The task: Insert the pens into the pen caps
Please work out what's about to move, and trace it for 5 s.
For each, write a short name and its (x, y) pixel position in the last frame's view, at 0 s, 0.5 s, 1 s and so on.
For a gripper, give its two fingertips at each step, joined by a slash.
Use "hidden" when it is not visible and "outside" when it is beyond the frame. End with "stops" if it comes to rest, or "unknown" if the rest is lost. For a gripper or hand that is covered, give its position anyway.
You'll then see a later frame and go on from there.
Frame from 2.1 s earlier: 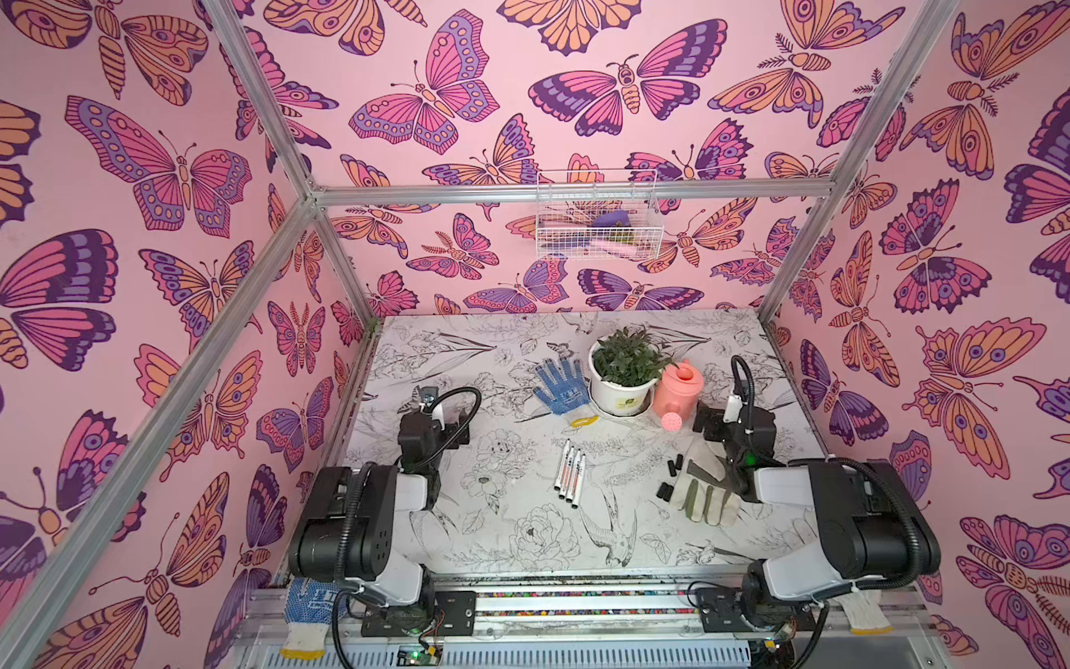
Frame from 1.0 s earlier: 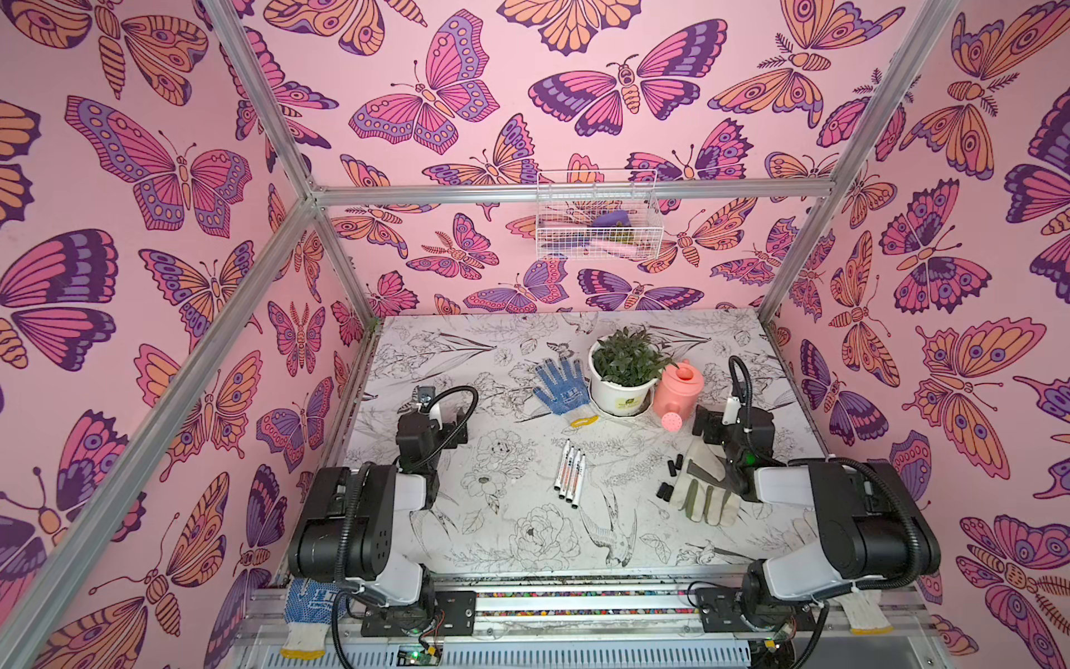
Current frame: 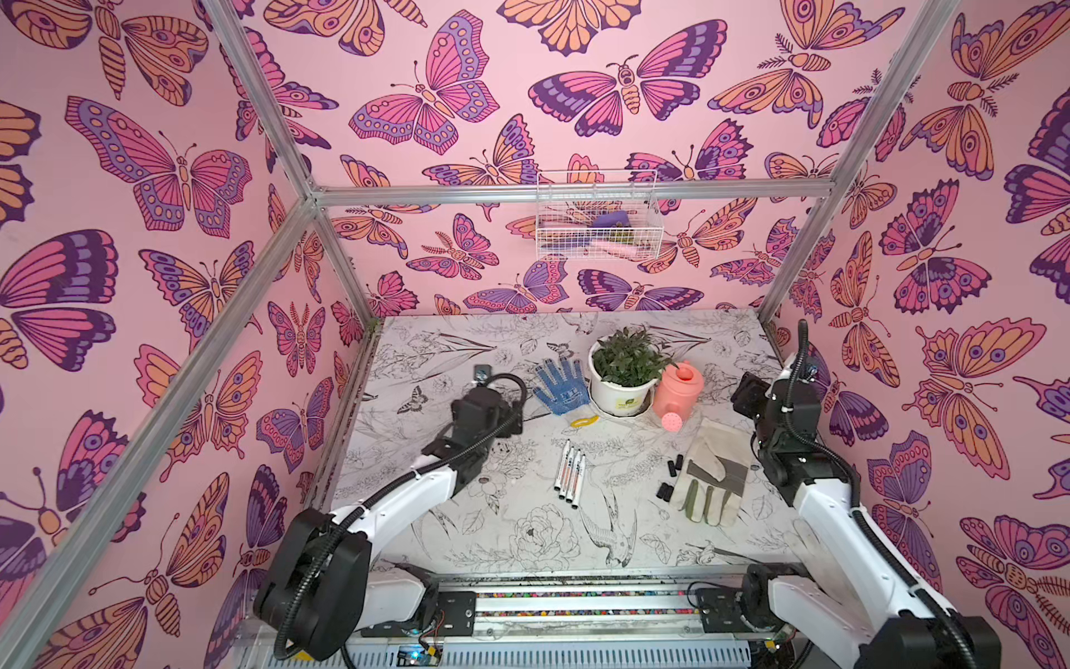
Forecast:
white marker pen: (562, 465) (562, 465) (562, 465) (562, 465) (559, 465) (557, 465) hidden (581, 387) stops
left gripper: (497, 401)/(520, 406) (553, 452)/(570, 458) (550, 458)/(568, 463) (553, 462)/(568, 465) (553, 464)/(564, 466) (551, 455)/(559, 457) (551, 427)/(559, 430) (577, 395)/(585, 397) (584, 398)/(594, 402) stops
right gripper: (742, 375)/(761, 378) (657, 360)/(674, 361) (634, 371)/(647, 373) (635, 373)/(649, 375) (635, 373)/(649, 375) (634, 374)/(646, 377) (622, 378)/(633, 385) (589, 382)/(596, 397) stops

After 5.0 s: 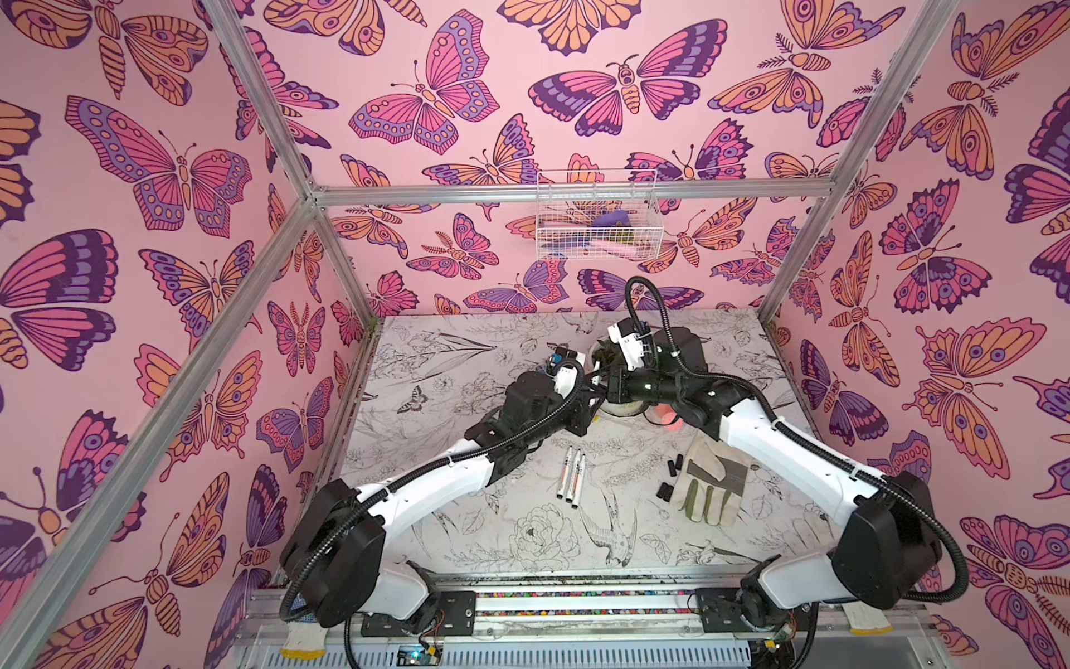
white marker pen: (587, 391) (578, 391) (560, 393) (544, 395) (540, 395) (543, 396) (548, 401) (548, 401) (561, 405) (576, 410) (592, 415)
black pen cap: (679, 462) (679, 462) (679, 462) (679, 462) (679, 462) (679, 462) (679, 462) (679, 462) (665, 442) (648, 419) (630, 395)
black pen cap: (662, 490) (662, 490) (662, 490) (662, 490) (662, 490) (662, 490) (662, 490) (662, 490) (657, 487) (650, 483) (644, 478)
pink watering can: (677, 395) (677, 395) (676, 394) (676, 388) (680, 371) stops
left gripper: (585, 395)/(595, 398) (577, 397)/(587, 399) (558, 401)/(567, 402) (540, 403)/(549, 405) (537, 403)/(545, 405) (539, 404)/(548, 406) (543, 409)/(553, 411) (543, 410)/(553, 411) (556, 413)/(566, 415) (572, 416)/(582, 419) (588, 420)/(599, 423)
right gripper: (587, 376)/(594, 391) (602, 378)/(610, 393) (630, 413)/(639, 424) (653, 435)/(663, 442) (658, 403)/(668, 411) (666, 405)/(678, 413) (675, 452)/(687, 457) (674, 458)/(684, 461) (661, 439)/(669, 443) (645, 414)/(650, 420) (629, 390)/(632, 396)

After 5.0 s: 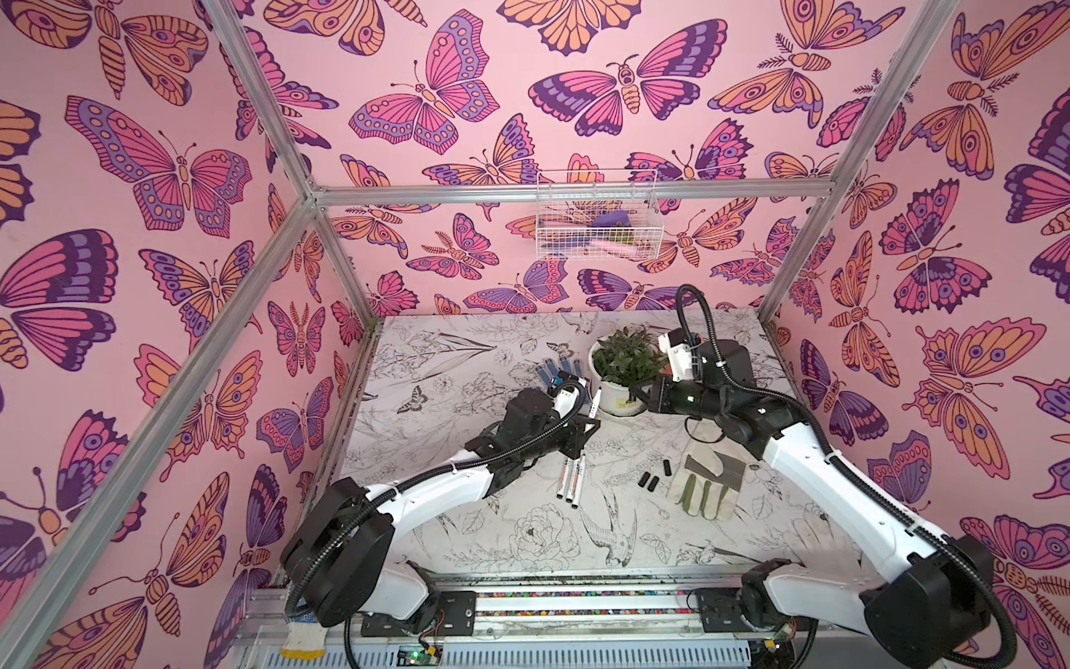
black pen cap: (630, 395) (617, 376) (609, 381) (609, 381) (610, 381) (617, 383) (610, 384) (607, 387) stops
right gripper: (629, 390)/(632, 396) (615, 371)/(617, 378) (607, 375)/(609, 381) (607, 375)/(609, 381) (609, 375)/(610, 381) (615, 378)/(617, 385) (608, 377)/(610, 384) (605, 382)/(607, 389) (605, 386)/(607, 393) stops

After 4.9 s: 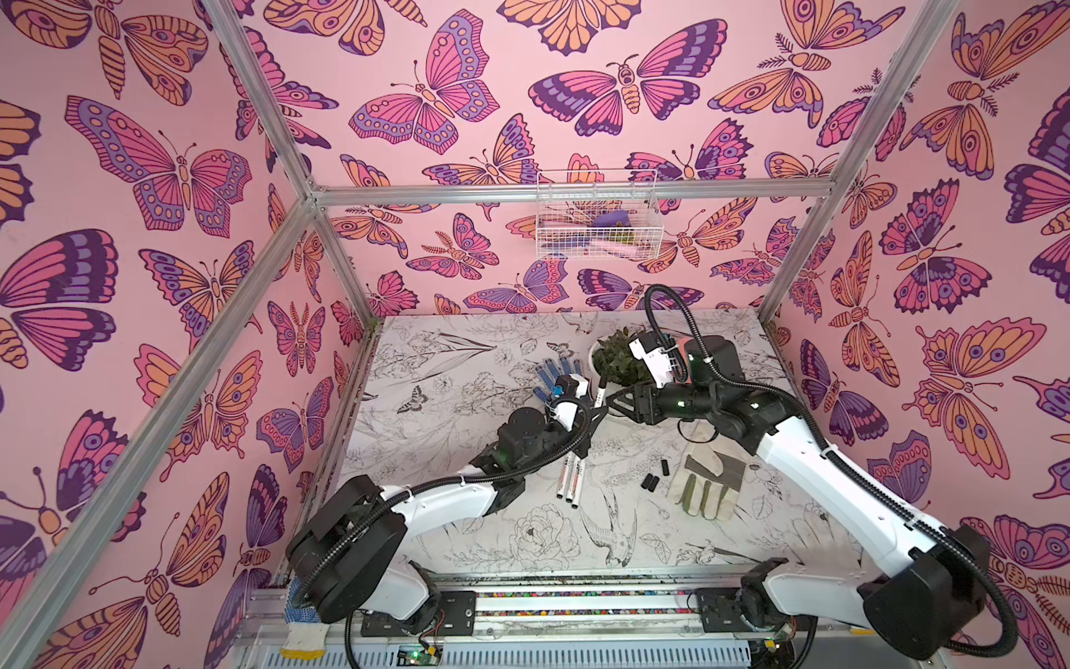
white marker pen: (595, 411) (598, 411) (599, 413) (599, 415) (597, 400) (598, 393) (597, 394) (593, 397) (591, 397) (583, 390) (572, 370)
black pen cap: (605, 400) (605, 383) (605, 380) (609, 386) (605, 372) (604, 365) (605, 367) (600, 374) (599, 376) (602, 373) (583, 348)
left gripper: (594, 408)/(607, 411) (596, 409)/(608, 414) (597, 412)/(609, 416) (597, 415)/(609, 418) (596, 398)/(609, 401) (596, 390)/(610, 393) (596, 391)/(609, 394) (592, 399)/(604, 403) (589, 398)/(601, 402) (581, 386)/(593, 391) (560, 378)/(570, 382)
right gripper: (605, 396)/(607, 403) (603, 375)/(606, 382) (602, 372)/(605, 379) (605, 378)/(609, 385) (601, 363)/(604, 370) (599, 356)/(602, 363) (601, 359)/(604, 365) (598, 367)/(602, 374) (598, 369)/(601, 377) (605, 370)/(607, 380) (603, 384)/(601, 394)

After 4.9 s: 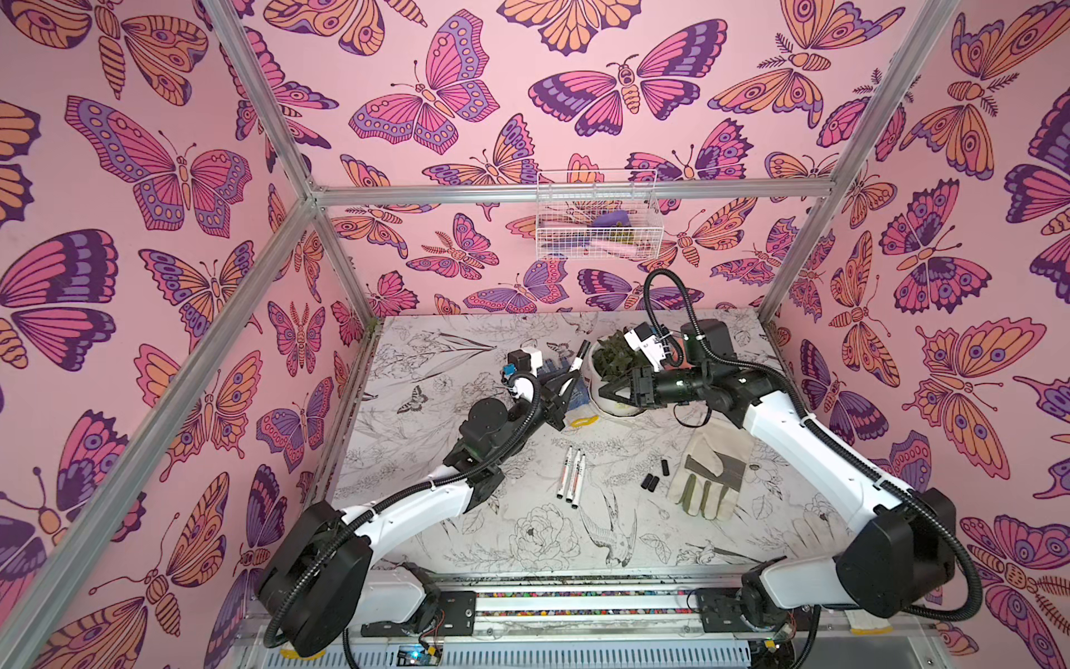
white marker pen: (572, 370) hidden (510, 425) (510, 425) (510, 425) (510, 425) (510, 425) hidden hidden hidden hidden
white marker pen: (567, 472) (567, 472) (567, 472) (567, 472) (567, 472) (567, 472) (565, 472) (571, 435) (580, 411) stops
black pen cap: (583, 348) hidden (515, 406) (515, 406) (515, 406) (515, 406) (515, 406) hidden hidden hidden hidden
left gripper: (567, 373)/(577, 378) (517, 409)/(527, 411) (505, 426)/(517, 428) (502, 418)/(522, 420) (536, 452)/(554, 454) (558, 472)/(573, 475) (558, 472)/(569, 474) (564, 441)/(574, 443) (573, 418)/(583, 422) (579, 416)/(590, 419) (583, 414)/(594, 417)

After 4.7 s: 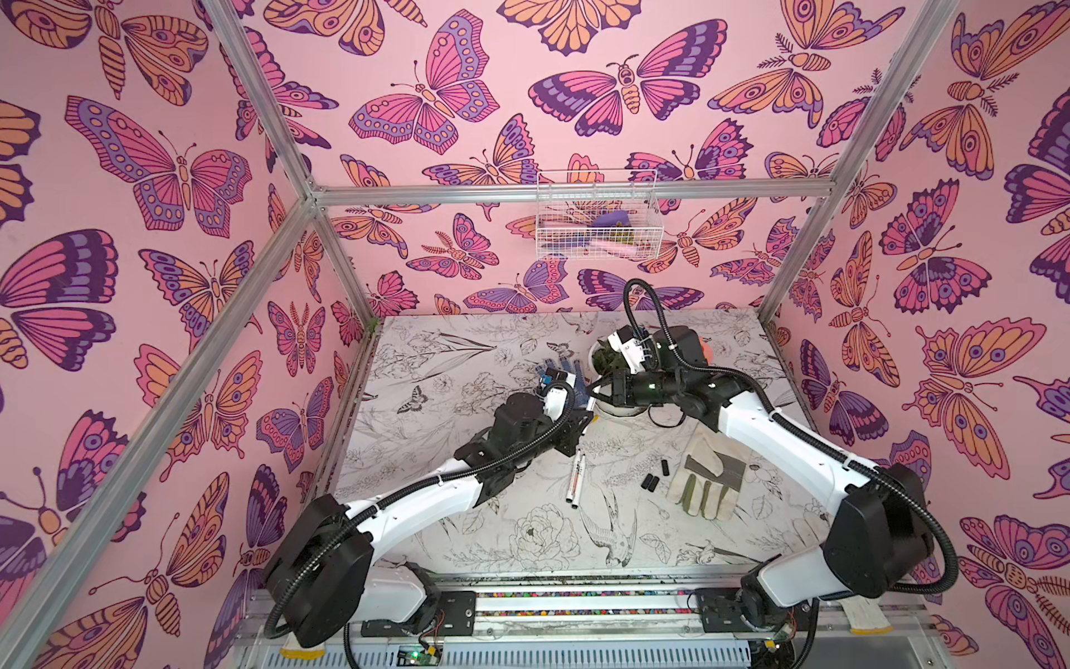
black pen cap: (665, 467) (665, 467) (665, 467) (665, 467) (665, 467) (665, 467) (665, 467) (662, 458) (654, 441) (647, 424) (629, 400)
right gripper: (588, 385)/(592, 398) (589, 385)/(592, 399) (590, 386)/(593, 399) (590, 387)/(594, 400) (592, 388)/(596, 401) (616, 396)/(621, 407) (652, 439)/(664, 444) (653, 450)/(666, 452) (649, 433)/(658, 438) (644, 417)/(649, 423) (628, 393)/(630, 400)

